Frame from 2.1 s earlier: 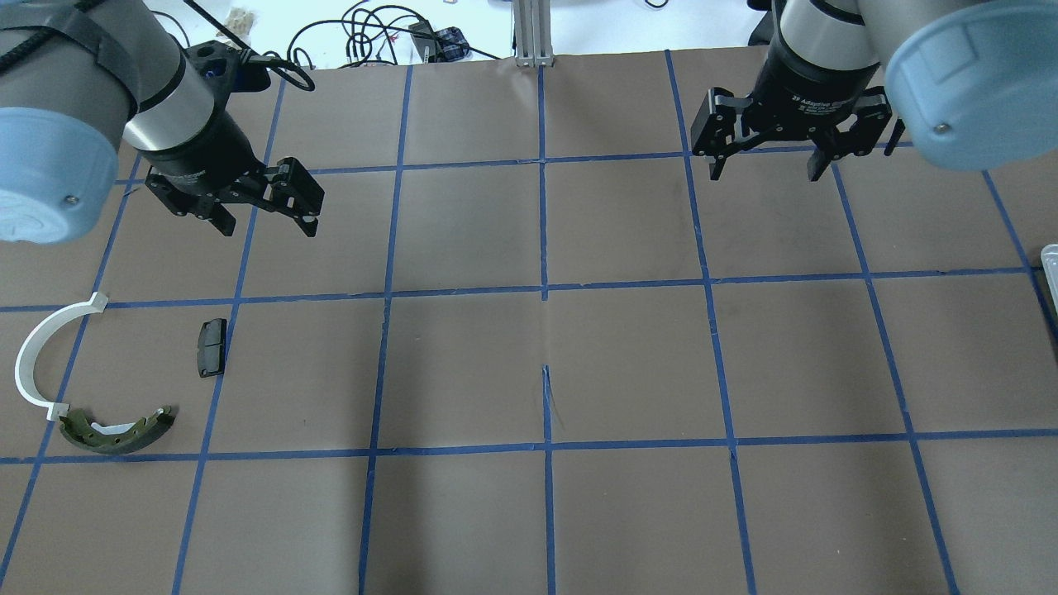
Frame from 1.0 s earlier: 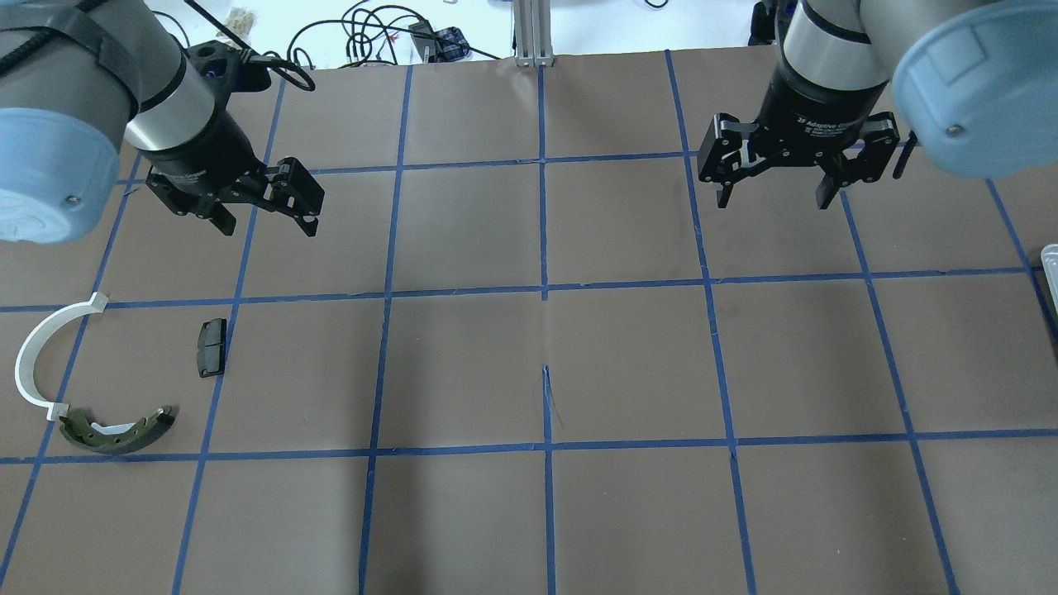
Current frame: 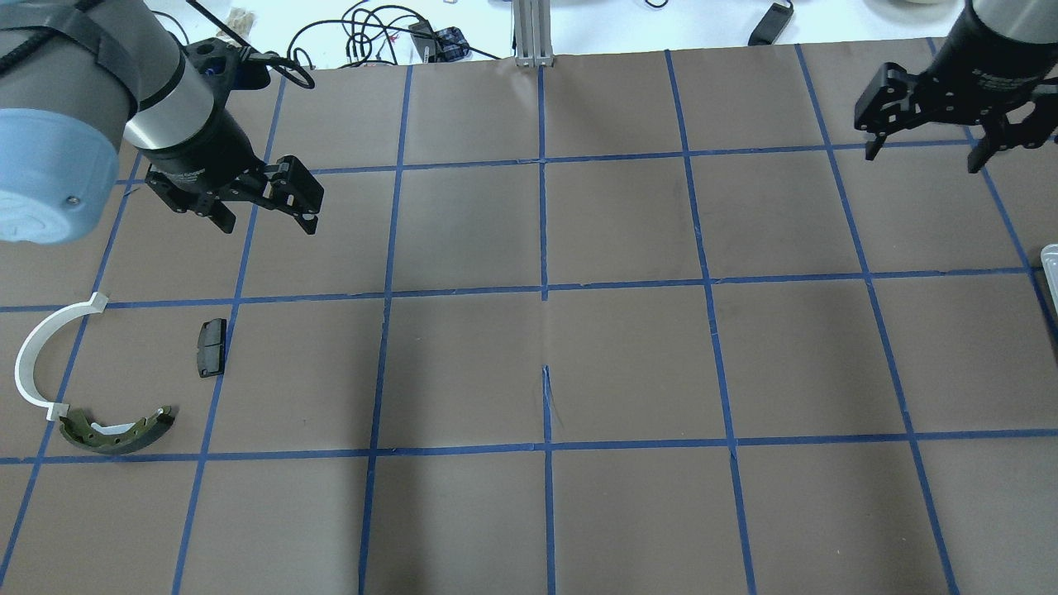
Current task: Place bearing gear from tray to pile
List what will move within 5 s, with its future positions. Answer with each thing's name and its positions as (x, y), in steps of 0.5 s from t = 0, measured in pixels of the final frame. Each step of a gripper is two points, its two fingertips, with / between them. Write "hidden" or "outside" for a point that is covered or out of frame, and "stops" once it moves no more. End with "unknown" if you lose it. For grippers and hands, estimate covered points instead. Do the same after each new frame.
robot's right gripper: (874, 152)/(969, 164) (996, 172)/outside outside outside outside outside outside outside outside stops

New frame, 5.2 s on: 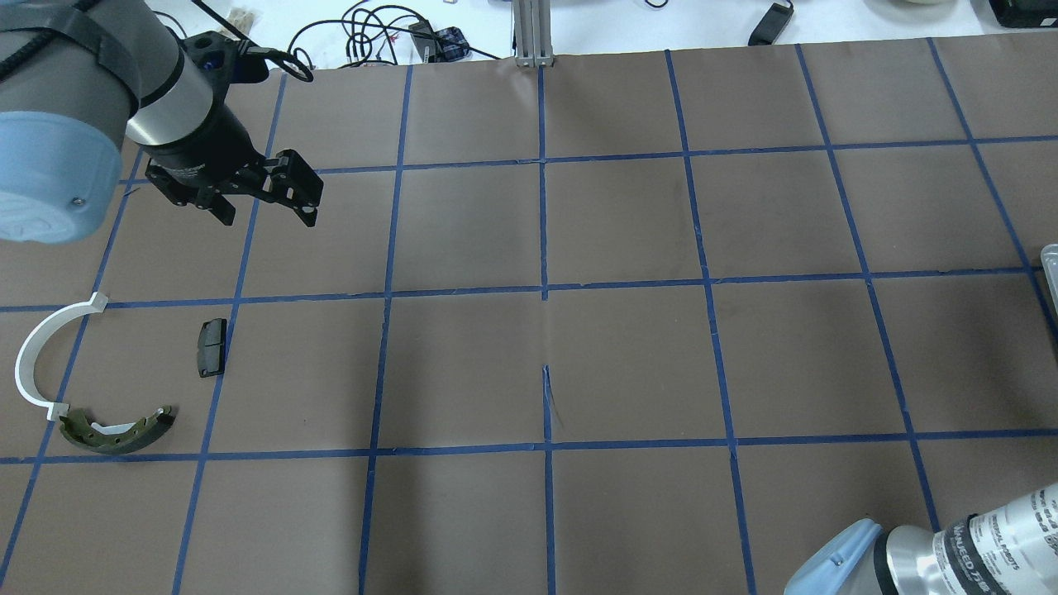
small black bearing gear: hidden hidden hidden (913, 266) (735, 265) (578, 293) (548, 305) (518, 317) stops
robot's left gripper: (234, 220)/(309, 221) (234, 218)/(309, 219) (235, 217)/(310, 218) (236, 218)/(311, 218) (238, 219)/(313, 219) (236, 219)/(312, 219) (238, 225)/(312, 226) (245, 230)/(318, 230) (305, 244)/(375, 243) (404, 262)/(468, 266) (465, 280)/(523, 288)
robot's right gripper: outside outside outside (919, 262)/(931, 254) (727, 244)/(742, 240) (572, 292)/(587, 292) (512, 313)/(531, 315) (552, 255)/(611, 256) (759, 198)/(821, 179) (988, 240)/(1043, 208) outside

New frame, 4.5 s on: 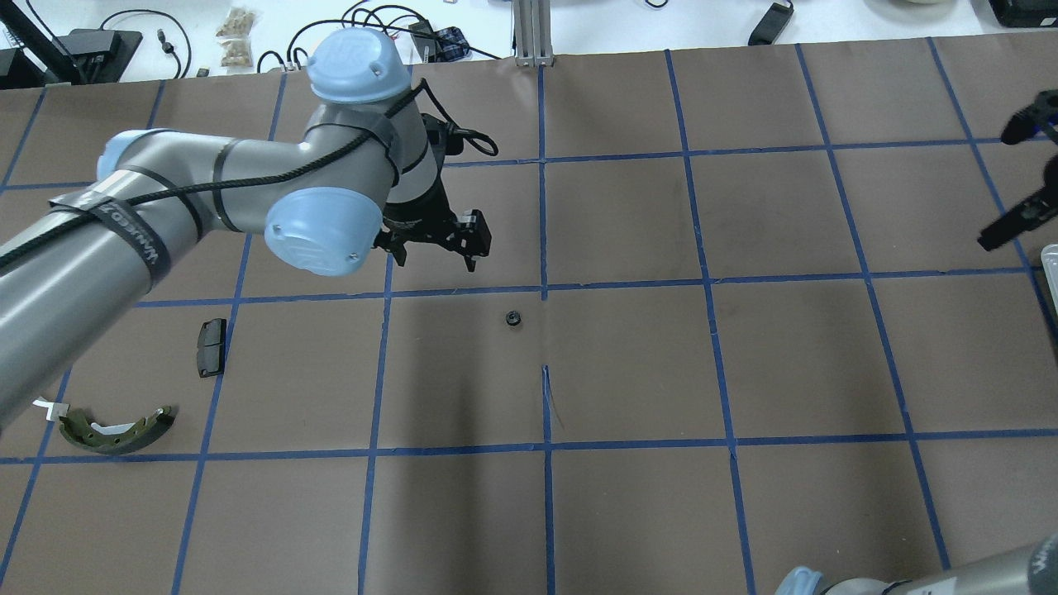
small black bearing gear: (514, 319) (514, 319) (514, 319) (514, 319) (514, 319) (514, 319) (445, 294) (357, 261) (276, 253) (209, 296) (153, 336)
robot's left gripper: (407, 263)/(471, 267) (466, 281)/(525, 289) (478, 301)/(532, 309) (480, 315)/(527, 322) (483, 317)/(525, 323) (491, 319)/(517, 323) (494, 311)/(509, 313) (412, 261)/(427, 263) (242, 246)/(257, 247) (149, 287)/(164, 287) (146, 339)/(161, 338)
robot's right gripper: (995, 245)/(1050, 212) outside outside outside outside outside (1041, 259)/(1054, 250) (864, 220)/(878, 215) (658, 242)/(673, 241) (509, 313)/(523, 314) (478, 314)/(514, 318)

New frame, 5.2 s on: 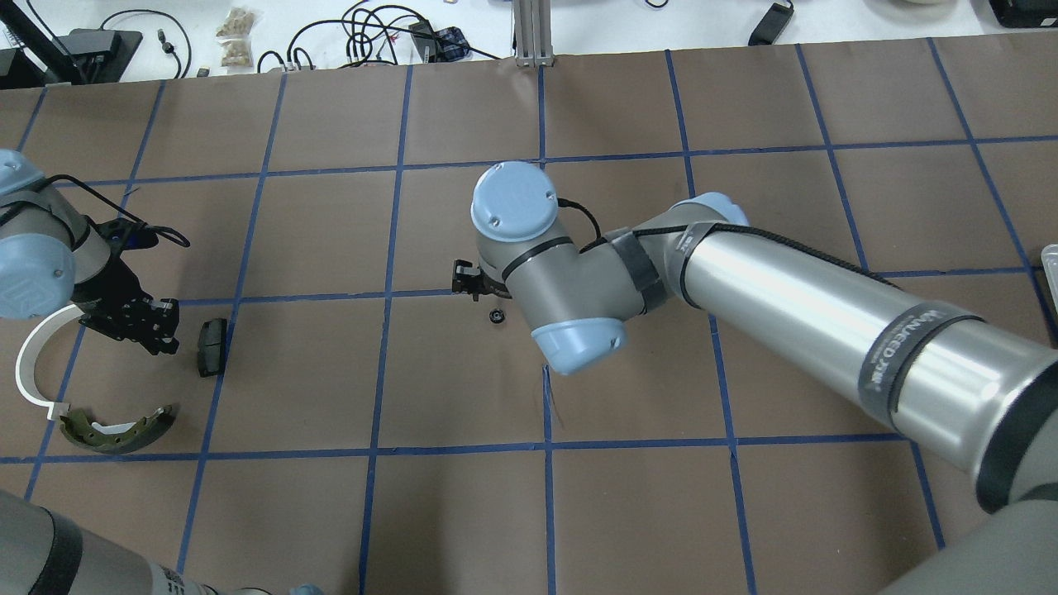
small black bearing gear: (496, 316) (496, 316) (496, 316) (496, 316) (496, 316) (496, 316) (496, 316) (496, 316) (496, 316) (494, 313) (467, 304)
robot's left gripper: (155, 351)/(169, 350) (153, 361)/(167, 359) (140, 359)/(164, 357) (115, 316)/(172, 314) (217, 240)/(276, 241) (362, 248)/(423, 252) (454, 276)/(511, 282) (469, 301)/(522, 307) (473, 313)/(517, 319) (485, 317)/(503, 320) (464, 296)/(478, 298)
robot's right gripper: (483, 295)/(538, 300) (614, 188)/(687, 188) (752, 143)/(842, 142) (762, 148)/(855, 149) (763, 166)/(856, 168) (768, 164)/(862, 167) (766, 163)/(859, 166) (768, 160)/(861, 163) (768, 146)/(863, 151) (753, 147)/(848, 154) (728, 166)/(821, 173)

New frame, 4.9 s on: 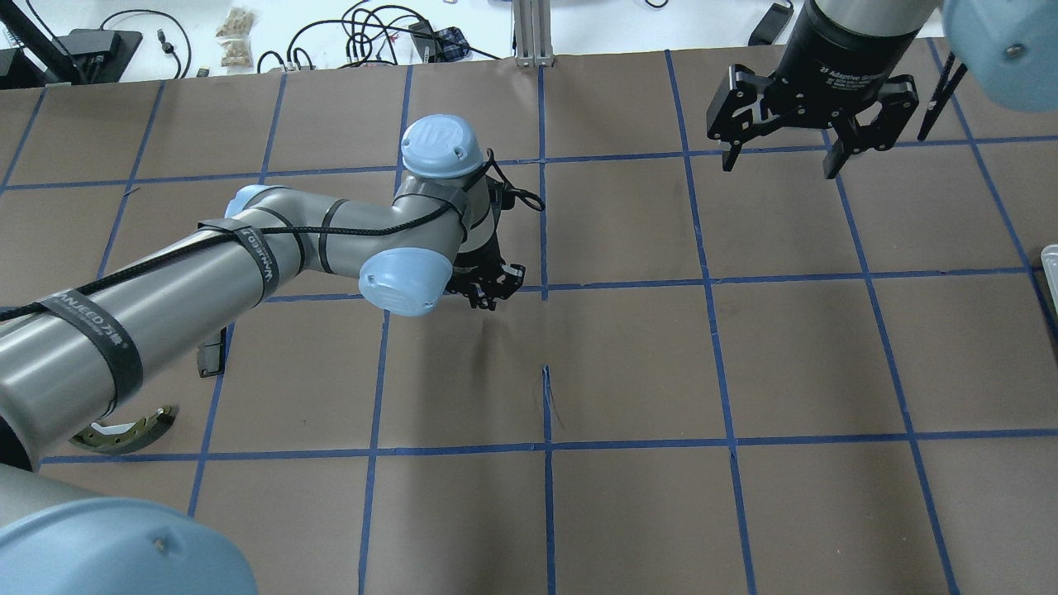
small black bearing gear: (484, 304) (350, 303) (215, 302) (117, 308) (123, 334) (130, 353) (137, 355) (141, 358) stops
robot's left gripper: (472, 303)/(487, 304) (328, 242)/(344, 243) (172, 254)/(186, 254) (98, 317)/(112, 316) (111, 348)/(124, 347) (122, 355)/(135, 355) (127, 358)/(140, 358) (123, 361)/(147, 359) (98, 341)/(147, 340) (101, 247)/(161, 246) (212, 166)/(282, 173)

